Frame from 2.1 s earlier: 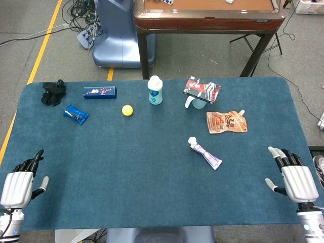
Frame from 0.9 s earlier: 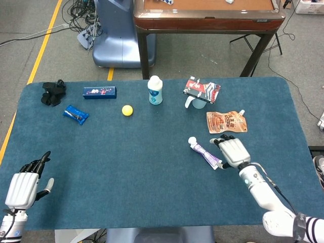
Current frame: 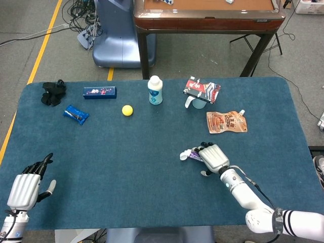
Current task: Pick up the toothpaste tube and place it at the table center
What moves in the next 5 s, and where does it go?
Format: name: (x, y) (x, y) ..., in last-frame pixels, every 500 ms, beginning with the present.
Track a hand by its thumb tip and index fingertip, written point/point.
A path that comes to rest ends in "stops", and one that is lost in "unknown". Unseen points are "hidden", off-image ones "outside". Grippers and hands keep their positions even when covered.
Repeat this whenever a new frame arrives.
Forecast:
purple and white toothpaste tube: (200, 157) (204, 153) (203, 153) (202, 154) (202, 153) (197, 153) (186, 154) (169, 156) (163, 158) (162, 158) (161, 156)
left robot hand: (54, 181)/(52, 153) (53, 182)/(50, 154) (51, 182)/(48, 155) (49, 183)/(46, 155) (49, 183)/(46, 156) (58, 180)/(59, 153) (79, 173)/(89, 147) (110, 171)/(127, 151) (129, 174)/(148, 158) (128, 174)/(147, 157) (126, 175)/(144, 157)
right robot hand: (201, 172)/(194, 149) (203, 164)/(196, 144) (199, 160)/(194, 143) (200, 160)/(195, 145) (201, 158)/(197, 146) (197, 158)/(192, 147) (188, 158)/(181, 146) (173, 159)/(164, 148) (166, 161)/(156, 151) (165, 161)/(155, 151) (165, 159)/(156, 149)

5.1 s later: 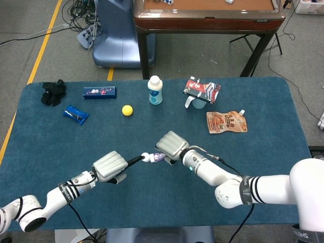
purple and white toothpaste tube: (160, 155) (162, 154) (160, 157) (153, 165) (138, 169) (124, 169) (118, 167) (117, 166) (116, 166) (132, 165) (151, 165)
left robot hand: (126, 175)/(144, 157) (125, 174)/(143, 156) (119, 170)/(129, 144) (105, 155)/(112, 127) (101, 145)/(109, 118) (108, 145)/(114, 116) (114, 148)/(120, 118) (117, 150)/(123, 120) (120, 152)/(126, 121) (112, 152)/(117, 121) (105, 154)/(108, 123)
right robot hand: (165, 158)/(156, 148) (164, 157)/(156, 146) (162, 160)/(157, 149) (154, 168)/(151, 156) (139, 173)/(137, 161) (125, 173)/(123, 161) (118, 170)/(117, 158) (116, 169)/(116, 157) (115, 169)/(116, 157) (132, 169)/(129, 157) (152, 169)/(142, 152)

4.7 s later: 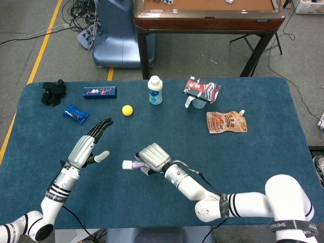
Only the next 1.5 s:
purple and white toothpaste tube: (142, 165) (157, 164) (159, 164) (159, 164)
left robot hand: (108, 152)/(112, 121) (102, 154)/(105, 124) (91, 151)/(88, 123) (68, 161)/(60, 128)
right robot hand: (141, 169)/(137, 157) (159, 169)/(146, 149) (187, 157)/(176, 129) (239, 160)/(240, 129)

